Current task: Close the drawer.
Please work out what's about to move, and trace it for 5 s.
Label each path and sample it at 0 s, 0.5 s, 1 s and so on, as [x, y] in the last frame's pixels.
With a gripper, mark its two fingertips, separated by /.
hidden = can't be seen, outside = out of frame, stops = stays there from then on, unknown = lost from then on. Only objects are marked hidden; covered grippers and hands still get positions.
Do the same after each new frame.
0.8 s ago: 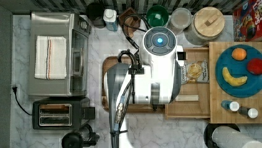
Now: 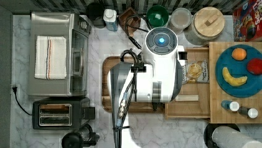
wooden drawer with black handle: [187, 83] [187, 83] [187, 83] [187, 83] [187, 83] [187, 83] [187, 83] [191, 83] [195, 83] [208, 83] [229, 83]
bag of potato chips: [191, 73] [191, 73] [191, 73] [191, 73] [191, 73] [191, 73] [191, 73] [195, 73] [198, 73] hidden hidden
pale wooden block: [187, 98] [187, 98] [187, 98] [187, 98] [187, 98] [187, 98] [187, 98] [191, 98] [195, 98] hidden hidden
gripper: [155, 71]/[150, 66] [152, 72]/[135, 67] [146, 73]/[129, 73] [143, 72]/[138, 72] [140, 75]/[137, 75] [141, 79]/[138, 79] [147, 79]/[143, 79] [155, 79]/[152, 79] [161, 79]/[158, 80] [171, 77]/[169, 78] [194, 78]/[191, 79]

